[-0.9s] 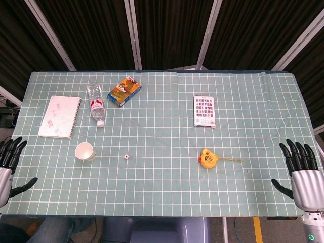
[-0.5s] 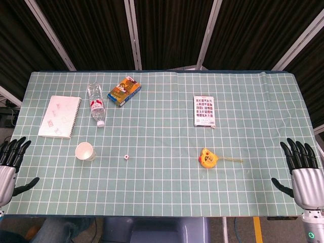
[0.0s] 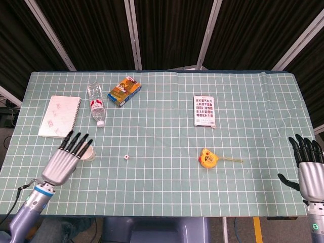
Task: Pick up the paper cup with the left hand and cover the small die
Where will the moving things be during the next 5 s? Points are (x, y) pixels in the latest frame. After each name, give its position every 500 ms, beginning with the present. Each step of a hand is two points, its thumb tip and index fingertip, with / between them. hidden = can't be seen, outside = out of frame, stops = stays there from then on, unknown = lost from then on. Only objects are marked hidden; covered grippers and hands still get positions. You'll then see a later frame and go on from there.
white paper cup: (86, 152) (86, 152) (85, 151) (84, 150) (89, 152) (84, 148) (87, 142) (86, 142) (85, 143) (95, 144) (115, 148)
left robot hand: (84, 161)/(92, 140) (96, 162)/(112, 147) (90, 160)/(102, 152) (86, 158)/(95, 147) (89, 159)/(89, 146) (83, 160)/(87, 127) (88, 153)/(96, 133) (89, 152)/(99, 137) (91, 151)/(100, 141) (101, 152)/(103, 137) (117, 154)/(115, 138)
right robot hand: (279, 175)/(290, 138) (284, 173)/(297, 136) (285, 172)/(298, 135) (284, 172)/(296, 135) (281, 173)/(293, 136) stops

